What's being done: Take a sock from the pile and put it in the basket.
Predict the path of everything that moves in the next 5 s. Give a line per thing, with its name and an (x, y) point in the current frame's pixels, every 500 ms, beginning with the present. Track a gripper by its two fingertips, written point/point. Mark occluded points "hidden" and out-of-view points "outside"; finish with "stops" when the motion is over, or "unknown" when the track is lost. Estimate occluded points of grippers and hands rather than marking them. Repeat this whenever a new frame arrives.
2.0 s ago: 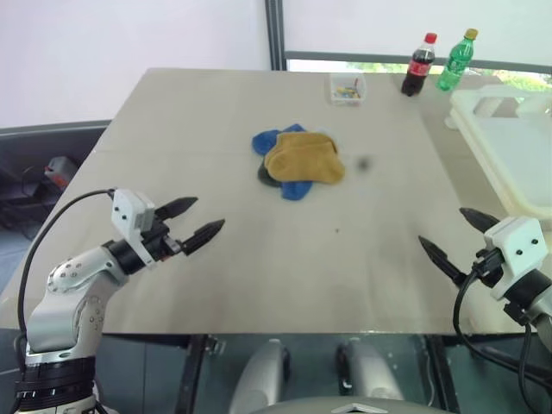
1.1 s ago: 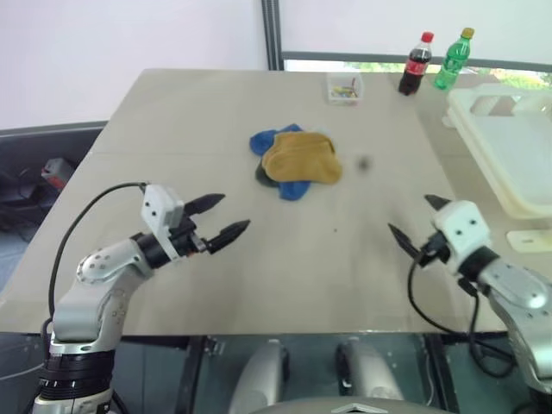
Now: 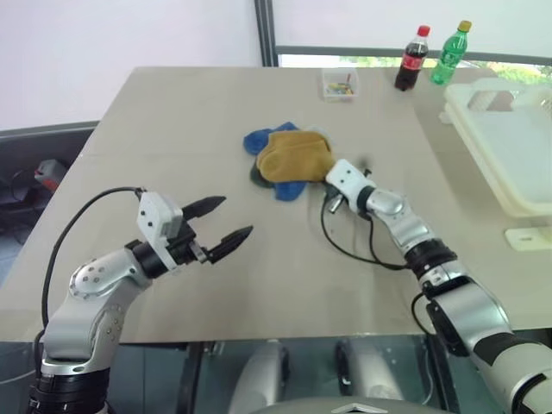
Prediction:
mustard yellow sock: (298, 164) (317, 200) (341, 242) (343, 242) (344, 247) (347, 257) (348, 262) stops
left gripper: (227, 198)/(254, 226) (235, 196)/(260, 226) (257, 204)/(279, 232) (287, 213)/(305, 237) (299, 226)/(312, 242) (304, 244)/(309, 250) (302, 239)/(309, 249) (267, 199)/(284, 212) (242, 175)/(263, 187) (264, 158)/(280, 171) (279, 153)/(296, 166)
right gripper: (329, 173)/(323, 180) (347, 215)/(342, 219) (381, 244)/(373, 255) (389, 232)/(377, 248) (387, 240)/(378, 248) (392, 252)/(386, 258) (388, 235)/(376, 250) (354, 158)/(339, 177) (331, 155)/(317, 168) (373, 179)/(348, 215) (401, 185)/(367, 217)

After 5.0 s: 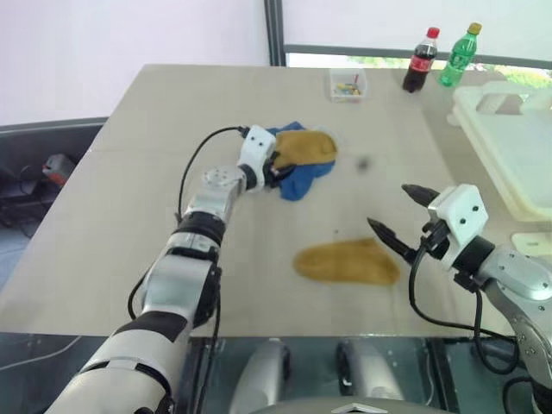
mustard yellow sock: (301, 149) (304, 147) (281, 173) (254, 209) (230, 238) (220, 217) (209, 197) (223, 195) (267, 216) (266, 216) (262, 216)
left gripper: (279, 153)/(296, 166) (285, 153)/(288, 156) (258, 174)/(265, 179) (226, 206)/(239, 214) (194, 227)/(210, 235) (186, 210)/(195, 216) (179, 193)/(181, 196) (222, 188)/(225, 191) (288, 212)/(305, 223) (241, 194)/(259, 202) (231, 195)/(249, 201)
right gripper: (401, 185)/(367, 217) (409, 187)/(372, 217) (397, 191)/(363, 223) (382, 196)/(353, 230) (367, 202)/(343, 239) (356, 204)/(335, 245) (345, 205)/(326, 251) (344, 200)/(324, 242) (352, 200)/(329, 238) (318, 192)/(292, 221) (308, 197)/(285, 222)

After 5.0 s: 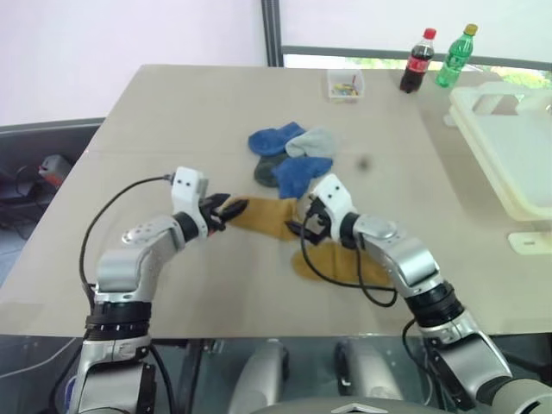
mustard yellow sock: (347, 262) (347, 262) (347, 262) (347, 262) (347, 262) (347, 262) (347, 262) (343, 260) (337, 256) (336, 255) (345, 254)
mustard yellow sock: (262, 216) (271, 214) (303, 217) (342, 248) (348, 257) (349, 257) (347, 258) (342, 256) (336, 253) (336, 253) (344, 252)
left gripper: (231, 195)/(249, 201) (234, 204)/(246, 208) (270, 205)/(272, 208) (305, 240)/(307, 243) (310, 254)/(312, 258) (311, 255)/(314, 258) (309, 260)/(311, 263) (300, 252)/(308, 259) (286, 237)/(304, 251) (287, 237)/(306, 252) (314, 239)/(331, 255)
right gripper: (308, 197)/(285, 222) (308, 209)/(300, 218) (337, 213)/(332, 217) (384, 243)/(379, 247) (389, 250)/(384, 254) (388, 249)/(383, 253) (385, 252)/(380, 256) (377, 252)/(372, 256) (364, 249)/(360, 253) (359, 254)/(354, 258) (361, 253)/(356, 257)

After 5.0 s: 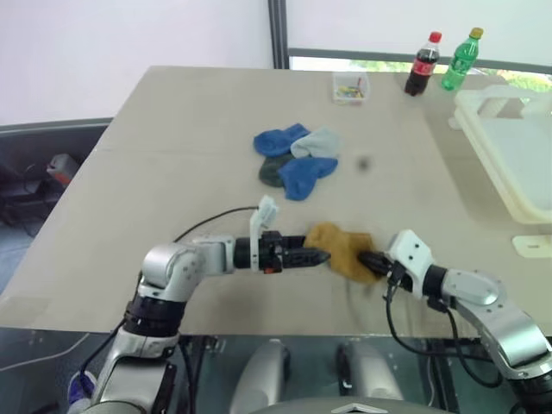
mustard yellow sock: (345, 254) (373, 257) (378, 259) (384, 261) (386, 265) (388, 269) (393, 272) (415, 220) (539, 129) (530, 157) (530, 158)
mustard yellow sock: (344, 252) (373, 255) (378, 258) (384, 261) (386, 265) (388, 269) (393, 272) (415, 220) (539, 129) (530, 157) (530, 158)
left gripper: (314, 239)/(331, 255) (354, 238)/(365, 255) (374, 247)/(387, 267) (395, 257)/(409, 278) (368, 246)/(380, 269) (323, 238)/(333, 272) (313, 232)/(323, 271) (329, 208)/(341, 248) (365, 177)/(386, 215) (361, 173)/(383, 209) (308, 194)/(330, 224)
right gripper: (361, 253)/(356, 257) (373, 254)/(368, 259) (398, 250)/(388, 260) (424, 246)/(408, 261) (404, 242)/(378, 261) (398, 243)/(373, 267) (398, 257)/(377, 271) (407, 210)/(403, 214) outside (531, 143)/(523, 155) (484, 176)/(455, 189)

